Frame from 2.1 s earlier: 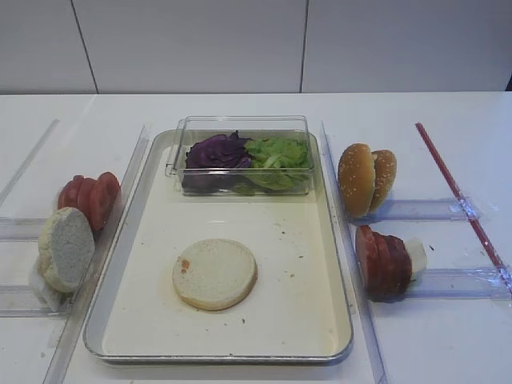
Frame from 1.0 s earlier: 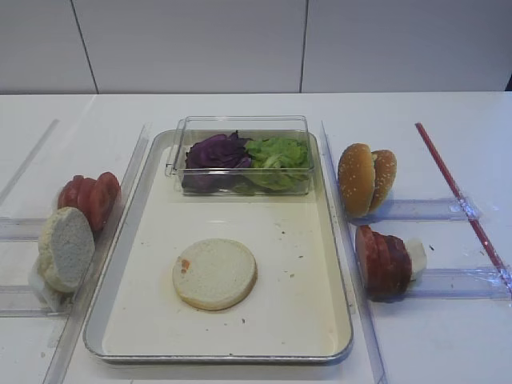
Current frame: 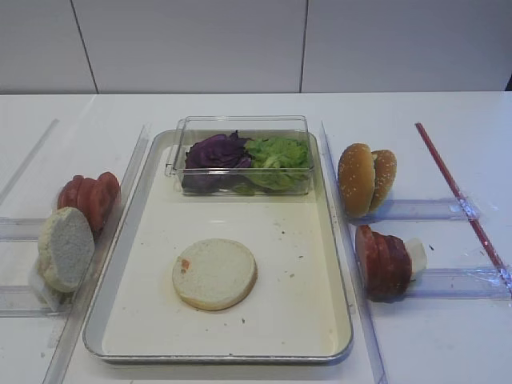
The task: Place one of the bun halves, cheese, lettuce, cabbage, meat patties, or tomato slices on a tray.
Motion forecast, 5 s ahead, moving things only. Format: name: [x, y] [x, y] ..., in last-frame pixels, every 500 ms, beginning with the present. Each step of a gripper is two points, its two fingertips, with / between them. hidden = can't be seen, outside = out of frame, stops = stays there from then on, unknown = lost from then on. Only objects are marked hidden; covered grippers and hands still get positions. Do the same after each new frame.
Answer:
black robot gripper: outside outside [450, 16]/[499, 24] [333, 5]/[400, 14] [274, 34]/[337, 41] [258, 79]/[316, 80] [246, 117]/[296, 114] [251, 123]/[291, 121] [254, 135]/[293, 131] [255, 148]/[293, 145] [258, 165]/[293, 162]

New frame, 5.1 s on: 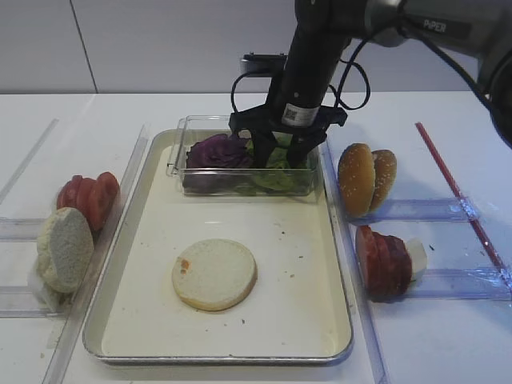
green lettuce leaf: [276, 156] [277, 156] [277, 157] [275, 156] [273, 153] [273, 147] [271, 135] [273, 120] [277, 122] [265, 148] [254, 174]
black robot gripper: [259, 169]/[294, 166] [263, 170]/[291, 166] [269, 169]/[284, 167] [268, 167]/[275, 166] [265, 162]/[272, 160] [267, 151]/[273, 150] [267, 136]/[274, 135] [269, 120]/[275, 119] [272, 116]/[278, 115] [259, 142]/[266, 141] [247, 169]/[253, 167]

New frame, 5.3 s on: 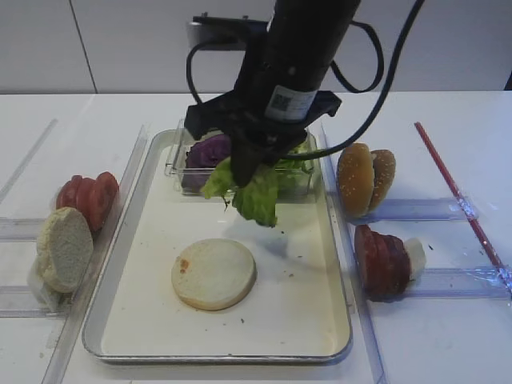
green lettuce leaf: [246, 190] [236, 209] [229, 228] [225, 238] [212, 262] [204, 270] stops
black robot gripper: [239, 186]/[246, 184] [229, 207]/[235, 205] [224, 226]/[230, 224] [219, 237]/[226, 235] [194, 251]/[225, 240] [191, 249]/[230, 237] [225, 173]/[264, 166] outside outside outside outside

